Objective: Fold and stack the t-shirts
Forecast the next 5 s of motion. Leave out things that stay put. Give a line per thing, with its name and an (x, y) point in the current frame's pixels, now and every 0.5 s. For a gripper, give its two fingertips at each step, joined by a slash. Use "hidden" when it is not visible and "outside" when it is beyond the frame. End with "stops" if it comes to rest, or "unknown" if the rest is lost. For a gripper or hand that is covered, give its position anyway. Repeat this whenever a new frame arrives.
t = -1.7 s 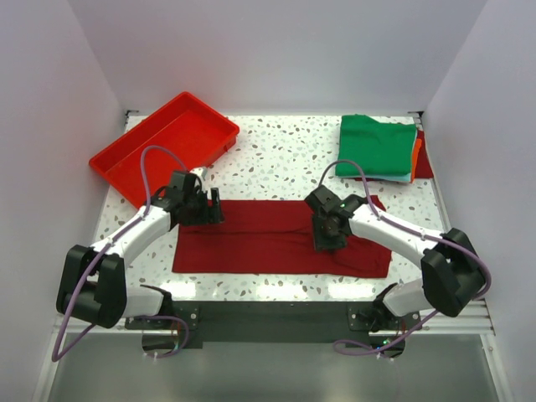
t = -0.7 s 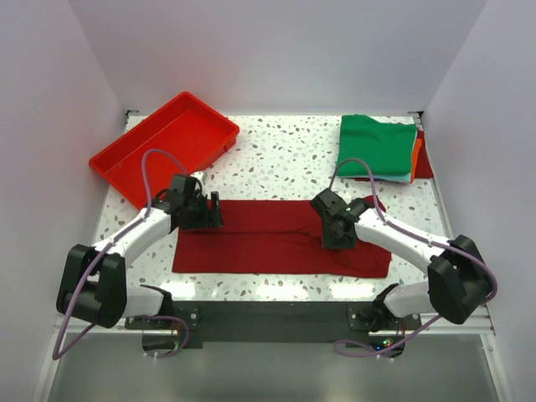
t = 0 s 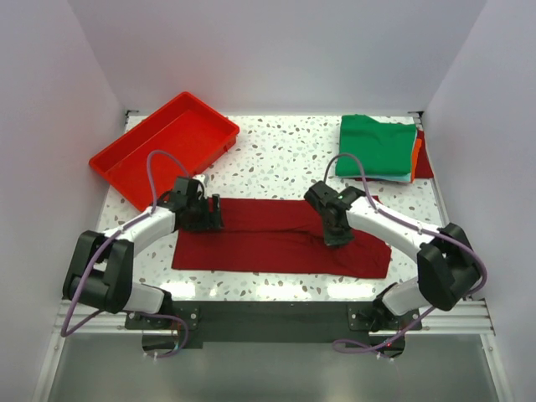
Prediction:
robot's left gripper: (202, 227)/(223, 225) (202, 225)/(223, 223) (202, 224)/(223, 223) (202, 224)/(223, 222) (202, 224)/(223, 222) (203, 223)/(224, 222) (203, 223)/(224, 222) (203, 223)/(224, 221) (200, 221)/(222, 220) (206, 215)/(227, 214) (212, 213)/(232, 212)
robot's right gripper: (337, 246)/(338, 246) (343, 239)/(357, 238) (306, 252)/(319, 249) (325, 253)/(336, 251) (331, 255)/(336, 254) (327, 253)/(327, 253) (315, 259)/(315, 259) (304, 261)/(315, 260) (309, 237)/(328, 238) (328, 246)/(350, 251) (336, 237)/(359, 245)

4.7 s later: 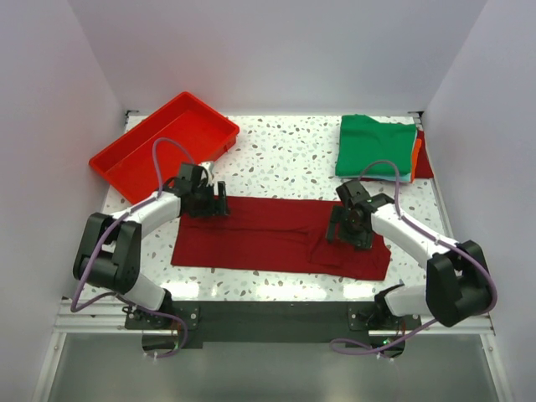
dark red t-shirt: (282, 236) (282, 235) (281, 233) (268, 233) (254, 230) (242, 222) (239, 222) (239, 219) (243, 216) (259, 212) (279, 208)
robot's left gripper: (209, 214)/(229, 212) (216, 211)/(235, 209) (211, 214)/(231, 210) (198, 229)/(220, 222) (193, 240)/(215, 230) (193, 241)/(215, 231) (189, 245)/(211, 234) (191, 252)/(214, 241) (200, 247)/(221, 236) (225, 262)/(245, 247) (266, 262)/(287, 249)
robot's right gripper: (330, 242)/(353, 248) (338, 231)/(360, 239) (334, 225)/(355, 231) (314, 211)/(335, 214) (293, 191)/(313, 193) (269, 169)/(288, 171) (265, 162)/(286, 164) (262, 173)/(285, 174) (266, 183)/(288, 184) (273, 161)/(295, 164) (276, 151)/(297, 154)

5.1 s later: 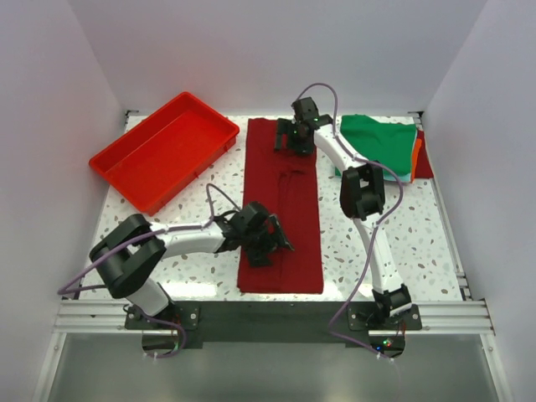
dark red t-shirt: (281, 208) (286, 208) (286, 208) (286, 208) (286, 208) (286, 208) (286, 208) (286, 208) (286, 208) (284, 202) (282, 187)
robot's left gripper: (271, 263)/(293, 249) (281, 247)/(306, 235) (258, 221)/(285, 217) (232, 244)/(259, 245) (225, 260)/(251, 262) (225, 267)/(249, 268) (232, 271)/(250, 273) (244, 282)/(254, 283) (249, 287)/(249, 287) (251, 267)/(251, 267) (244, 228)/(244, 228)
robot's right gripper: (276, 151)/(297, 154) (278, 151)/(300, 154) (291, 158)/(315, 159) (323, 256)/(344, 257) (327, 278)/(345, 280) (324, 286)/(336, 287) (325, 289)/(327, 289) (324, 289)/(325, 289) (324, 289)/(324, 289) (319, 267)/(319, 267) (308, 235)/(309, 235)

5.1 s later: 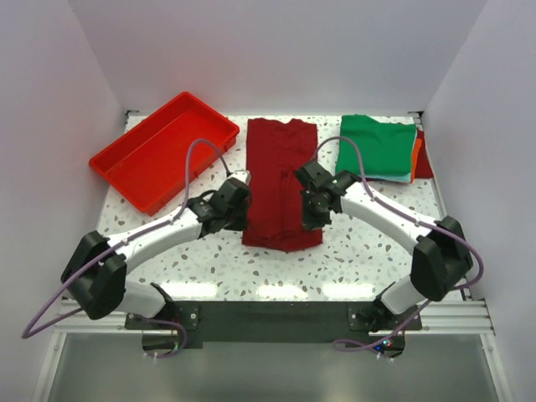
dark red t-shirt: (281, 185) (281, 177) (281, 171) (281, 170) (281, 170) (281, 170) (281, 170) (280, 171) (276, 179) (275, 202) (275, 215)
robot's left gripper: (244, 222)/(244, 222) (248, 188)/(248, 188) (250, 170)/(250, 170) (236, 166)/(253, 164) (234, 185)/(251, 184) (236, 204)/(252, 203) (241, 207)/(253, 207) (250, 207)/(250, 207) (242, 213)/(242, 213) (235, 239)/(235, 239) (235, 252)/(235, 252)
robot's right gripper: (306, 228)/(307, 228) (307, 196)/(308, 196) (309, 179)/(310, 180) (310, 170)/(322, 173) (309, 189)/(322, 192) (309, 214)/(321, 217) (310, 216)/(319, 219) (312, 214)/(312, 214) (319, 222)/(319, 222) (320, 245)/(320, 245) (326, 256)/(326, 256)

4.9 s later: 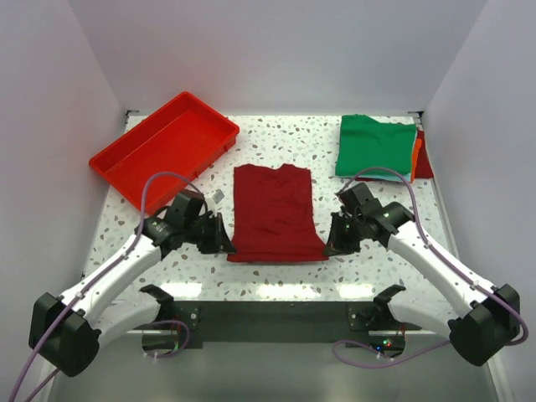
dark red t-shirt: (275, 215) (276, 213) (277, 211) (277, 206) (277, 202) stops
robot's left gripper: (235, 251)/(235, 251) (238, 239)/(238, 239) (242, 226)/(242, 226) (244, 199)/(244, 199) (243, 190)/(244, 189) (228, 179)/(245, 171) (232, 200)/(251, 194) (232, 205)/(251, 200) (241, 203)/(248, 201) stops
robot's right gripper: (325, 254)/(325, 254) (327, 240)/(327, 240) (320, 214)/(320, 214) (314, 179)/(314, 179) (305, 166)/(305, 166) (295, 157)/(313, 163) (299, 180)/(319, 187) (303, 181)/(323, 187) (301, 186)/(319, 193) (298, 186)/(314, 192) (289, 195)/(296, 197)

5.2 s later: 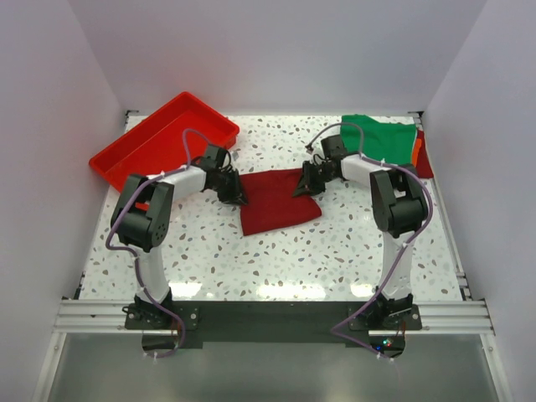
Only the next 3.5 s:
dark red t-shirt: (277, 200) (289, 186) (307, 163) (325, 154) (343, 151) (362, 147) stops
robot's left gripper: (246, 204)/(247, 204) (258, 198)/(259, 198) (252, 198)/(268, 194) (244, 207)/(261, 203) (244, 208)/(260, 204) (242, 210)/(258, 207) (232, 202)/(251, 201) (206, 179)/(228, 177)
robot's right gripper: (294, 197)/(295, 197) (305, 185)/(306, 185) (318, 142)/(320, 142) (339, 129)/(341, 129) (363, 123)/(365, 123) (377, 132)/(379, 133) (386, 130)/(415, 138) (385, 143)/(416, 152)

